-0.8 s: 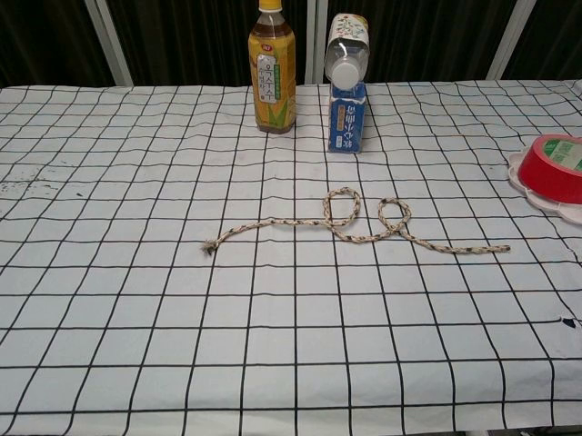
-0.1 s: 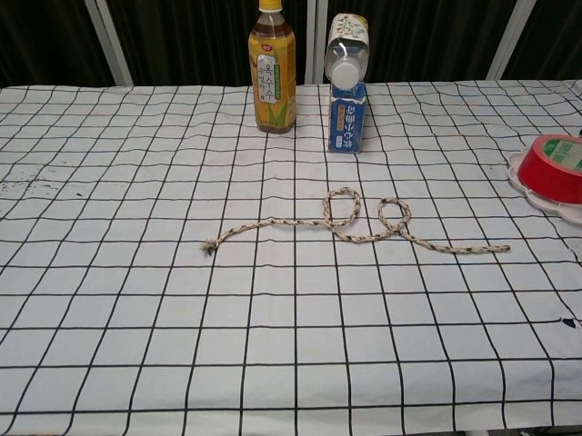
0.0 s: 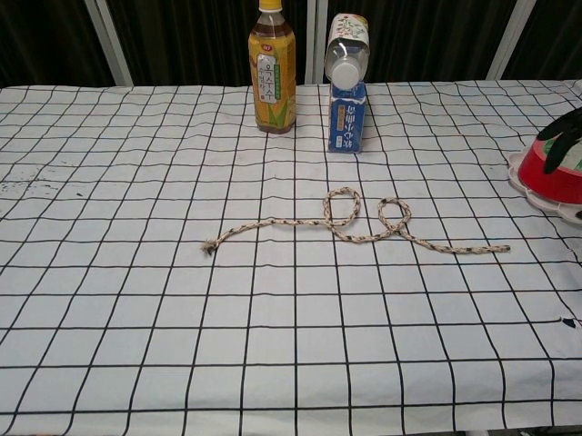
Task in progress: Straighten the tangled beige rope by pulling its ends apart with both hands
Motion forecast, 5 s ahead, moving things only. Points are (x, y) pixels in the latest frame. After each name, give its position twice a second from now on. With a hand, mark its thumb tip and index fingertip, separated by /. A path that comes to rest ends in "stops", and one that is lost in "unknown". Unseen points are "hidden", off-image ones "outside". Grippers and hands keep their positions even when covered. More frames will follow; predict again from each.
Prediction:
left robot hand: outside outside outside outside outside (152, 187)/(179, 141) (226, 229)/(243, 193) (240, 232)/(244, 209) (243, 234)/(242, 217) (245, 233)/(241, 222) (245, 230)/(242, 223)
right robot hand: (577, 215)/(547, 172) (478, 251)/(462, 231) (478, 253)/(469, 244) (476, 252)/(471, 245) (467, 210)/(461, 207) (457, 187)/(450, 183) (455, 187)/(448, 183) (455, 189)/(448, 186) (456, 191)/(450, 188) (458, 193)/(453, 190) (460, 193)/(455, 191)

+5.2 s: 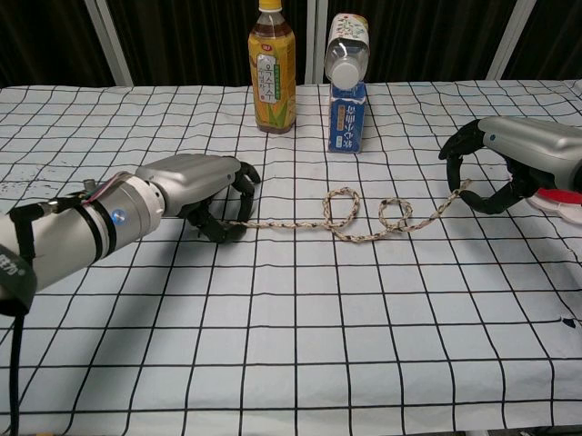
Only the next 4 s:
beige braided rope: (349, 220) (348, 217) (343, 216) (335, 222) (328, 196) (324, 217) (318, 238) (313, 242) (311, 242)
left robot hand: (245, 228)/(242, 222) (238, 216)/(235, 209) (193, 193)/(191, 187) (103, 173)/(101, 167) (69, 185)/(68, 179) (63, 210)/(62, 204) (66, 226)/(76, 204) (67, 232)/(93, 186) outside
right robot hand: (461, 193)/(456, 191) (469, 182)/(462, 179) (481, 172)/(475, 168) outside outside outside (580, 228)/(571, 202) (580, 235)/(555, 183) outside

